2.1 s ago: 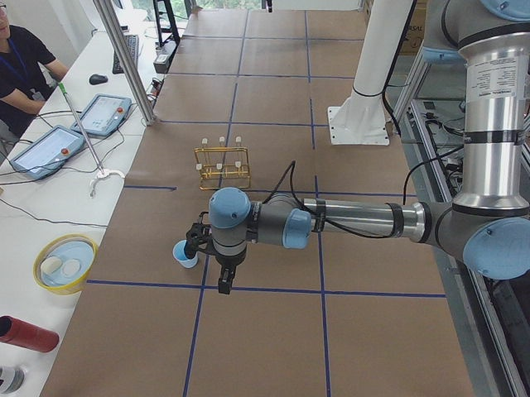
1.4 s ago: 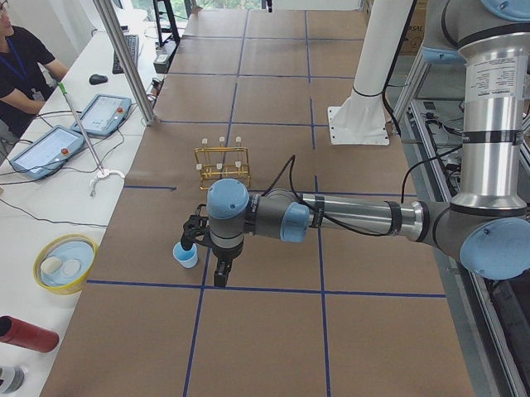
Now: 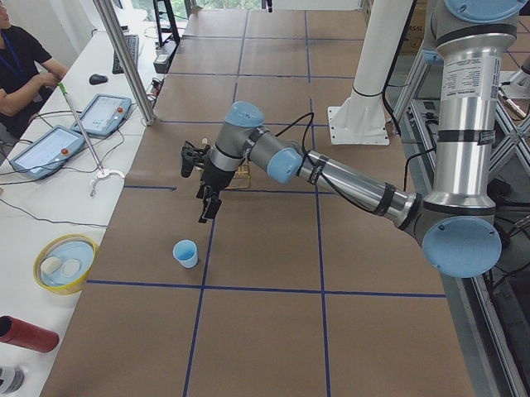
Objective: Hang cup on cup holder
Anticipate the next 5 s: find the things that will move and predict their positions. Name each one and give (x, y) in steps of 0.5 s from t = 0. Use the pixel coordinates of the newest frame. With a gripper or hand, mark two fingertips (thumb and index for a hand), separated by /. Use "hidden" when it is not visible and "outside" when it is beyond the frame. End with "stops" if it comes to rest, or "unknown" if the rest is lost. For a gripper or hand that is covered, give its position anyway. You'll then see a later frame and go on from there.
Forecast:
human hand on the left: (55, 77)/(60, 83) (94, 73)/(102, 77) (99, 72)/(107, 75) stops
robot's left gripper: (201, 222)/(200, 200) (206, 220)/(201, 200) (205, 233)/(194, 214) (203, 244)/(190, 224) (206, 252)/(192, 233) (206, 253)/(193, 234) (204, 253)/(192, 235) (212, 252)/(201, 235) (210, 259)/(198, 241) (207, 264)/(194, 247) (204, 263)/(191, 245)

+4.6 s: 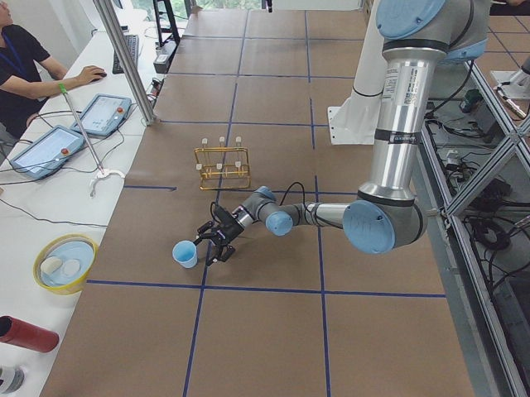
light blue cup: (185, 254) (185, 255) (185, 255) (185, 256) (185, 257) (184, 258) (182, 259) (180, 260) (175, 235) (170, 208) (172, 182)
robot's left gripper: (206, 264)/(193, 247) (203, 261)/(190, 244) (200, 261)/(187, 244) (199, 269)/(186, 252) (193, 268)/(181, 251) (192, 273)/(180, 255) (190, 276)/(179, 260) (182, 273)/(173, 260) (166, 256)/(158, 243) (160, 225)/(153, 209) (173, 197)/(167, 177)

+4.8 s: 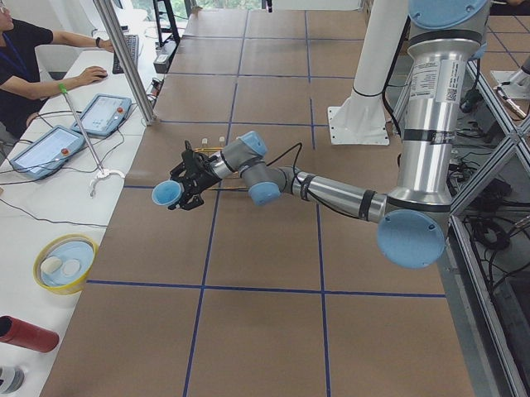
light blue cup: (167, 194) (178, 168) (188, 143) (198, 131) (207, 123) (221, 126) (233, 137) (238, 144) (242, 150) (246, 151) (247, 150)
human hand on the right: (118, 51)/(126, 49) (121, 50)/(129, 46) (124, 48)/(133, 44) (124, 48)/(133, 43) (124, 48)/(133, 43) (124, 48)/(133, 43) (123, 48)/(132, 45) (118, 52)/(127, 49) (113, 56)/(122, 54) (112, 61)/(121, 58) (112, 62)/(121, 60)
robot's left gripper: (169, 209)/(163, 191) (177, 176)/(171, 156) (188, 146)/(182, 127) (200, 128)/(191, 114) (209, 120)/(197, 113) (224, 124)/(210, 124) (238, 135)/(225, 140) (238, 140)/(227, 151) (241, 145)/(233, 157) (245, 148)/(238, 160) (246, 146)/(240, 158)

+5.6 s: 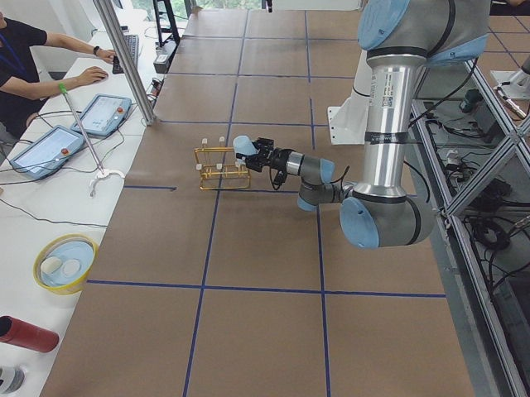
light blue cup: (244, 146) (241, 147) (238, 149) (237, 150) (236, 152) (235, 154) (236, 161) (237, 167) stops
human hand on the right: (112, 62)/(121, 60) (115, 57)/(124, 54) (116, 54)/(125, 51) (114, 57)/(123, 54) (112, 60)/(122, 57) (111, 62)/(120, 60) (110, 63)/(119, 60) (110, 63)/(119, 61) (97, 65)/(106, 63) (68, 68)/(76, 68) outside
robot's left gripper: (243, 143)/(236, 155) (238, 143)/(232, 154) (236, 145)/(230, 156) (234, 147)/(227, 158) (234, 149)/(228, 159) (234, 150)/(228, 160) (237, 148)/(228, 161) (237, 145)/(227, 159) (235, 131)/(224, 144) (234, 115)/(222, 122) (227, 114)/(216, 109)

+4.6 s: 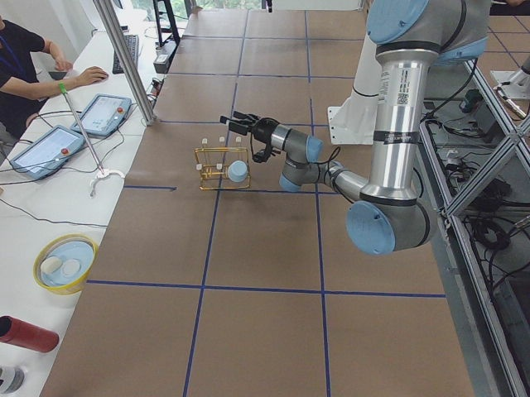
robot's left gripper: (233, 114)/(221, 118) (226, 115)/(216, 107) (218, 118)/(212, 102) (202, 131)/(200, 106) (177, 173)/(180, 142) (153, 212)/(158, 181) (159, 234)/(164, 207) (181, 258)/(190, 233) (208, 280)/(219, 253) (221, 287)/(231, 259) (223, 288)/(233, 259)

